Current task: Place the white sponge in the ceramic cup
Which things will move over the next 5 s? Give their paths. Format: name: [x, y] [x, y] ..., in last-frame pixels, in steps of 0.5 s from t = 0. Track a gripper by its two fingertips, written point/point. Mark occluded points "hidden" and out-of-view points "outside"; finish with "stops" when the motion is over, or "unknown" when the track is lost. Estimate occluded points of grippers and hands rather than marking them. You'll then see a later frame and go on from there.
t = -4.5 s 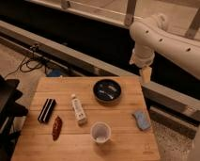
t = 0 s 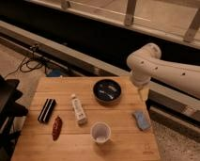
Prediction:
robot's right gripper: [144, 101]/[131, 83] [140, 97]/[129, 79] [143, 109]/[132, 91] [143, 111]/[132, 93] [143, 114]/[132, 95] [143, 116]/[133, 97] [148, 119]/[137, 99] [154, 129]/[143, 108] [151, 125]/[140, 105] [149, 126]/[139, 106] [150, 128]/[141, 107]

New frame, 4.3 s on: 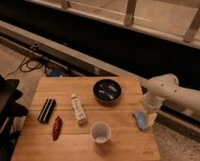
blue-gray sponge: [142, 120] [141, 120] [141, 120] [139, 120] [136, 119] [132, 118] [129, 118] [125, 117] [122, 116] [119, 116] [115, 115]
robot's right gripper: [150, 126]/[139, 106] [150, 127]/[141, 106] [150, 130]/[141, 109] [150, 131]/[141, 111] [147, 128]/[142, 116] [146, 126]/[142, 116] [145, 122]/[142, 117] [144, 121]/[142, 116] [144, 121]/[142, 115] [143, 120]/[141, 115] [134, 114]/[132, 109]

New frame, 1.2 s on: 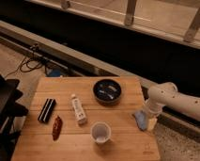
blue-gray sponge: [141, 120] [138, 120] [134, 119] [131, 118] [128, 118] [124, 117] [121, 116] [117, 115] [114, 115] [110, 114] [107, 113]
robot's right gripper: [150, 130]/[141, 110] [149, 131]/[142, 113] [146, 127]/[143, 117] [146, 126]/[142, 116] [145, 122]/[143, 117] [144, 121]/[142, 115] [144, 120]/[141, 115] [142, 118]/[139, 113] [128, 113]/[125, 107] [114, 114]/[110, 108] [112, 115]/[108, 109]

